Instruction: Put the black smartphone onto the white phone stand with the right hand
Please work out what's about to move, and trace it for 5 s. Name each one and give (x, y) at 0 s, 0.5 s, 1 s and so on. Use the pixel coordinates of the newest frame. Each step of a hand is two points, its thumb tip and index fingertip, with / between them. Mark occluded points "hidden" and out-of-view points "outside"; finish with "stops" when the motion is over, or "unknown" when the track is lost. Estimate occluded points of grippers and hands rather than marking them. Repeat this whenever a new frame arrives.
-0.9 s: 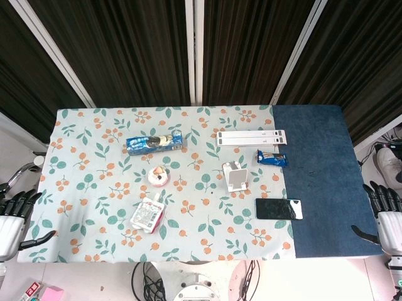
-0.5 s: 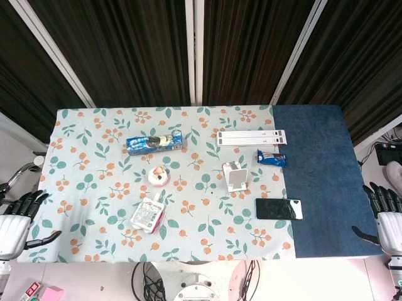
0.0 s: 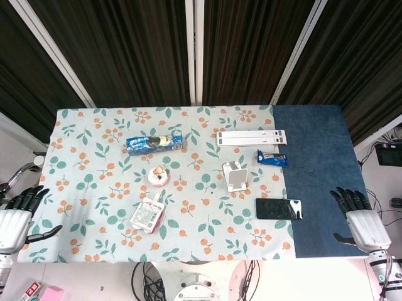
black smartphone: (279, 209) (279, 209) (279, 209) (279, 209) (279, 209) (279, 209) (280, 205) (285, 193) (282, 178) (263, 176) (252, 172)
left robot hand: (62, 226)/(49, 189) (58, 230)/(46, 193) (57, 231)/(45, 194) (57, 231)/(45, 194) (58, 231)/(46, 194) (57, 231)/(45, 194) (57, 231)/(45, 194) (57, 231)/(45, 194) (57, 231)/(45, 194) (54, 229)/(42, 194) (49, 229)/(36, 195)
right robot hand: (334, 235)/(330, 191) (296, 229)/(289, 189) (281, 226)/(272, 187) (277, 223)/(270, 191) (280, 221)/(273, 193) (280, 220)/(273, 196) (281, 217)/(275, 194) (289, 206)/(281, 182) (276, 190)/(267, 172) (256, 178)/(251, 163) (245, 172)/(237, 157)

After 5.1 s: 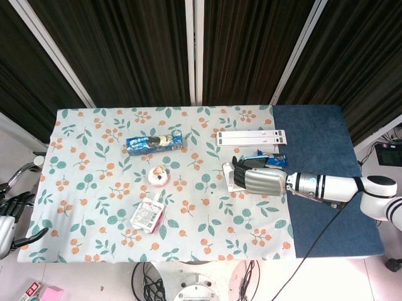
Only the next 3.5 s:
black smartphone: (250, 171) (244, 172) (242, 173) (241, 174) (240, 174) (239, 173) stops
left robot hand: (48, 229)/(35, 195) (45, 230)/(33, 197) (45, 230)/(32, 197) (45, 230)/(33, 197) (45, 229)/(33, 196) (43, 229)/(30, 197) (43, 229)/(30, 197) (40, 228)/(26, 195)
right robot hand: (244, 171)/(234, 156) (238, 171)/(227, 158) (237, 172)/(225, 160) (236, 173)/(224, 161) (235, 173)/(223, 163) (234, 172)/(221, 163) (231, 172)/(216, 163) (237, 168)/(225, 155)

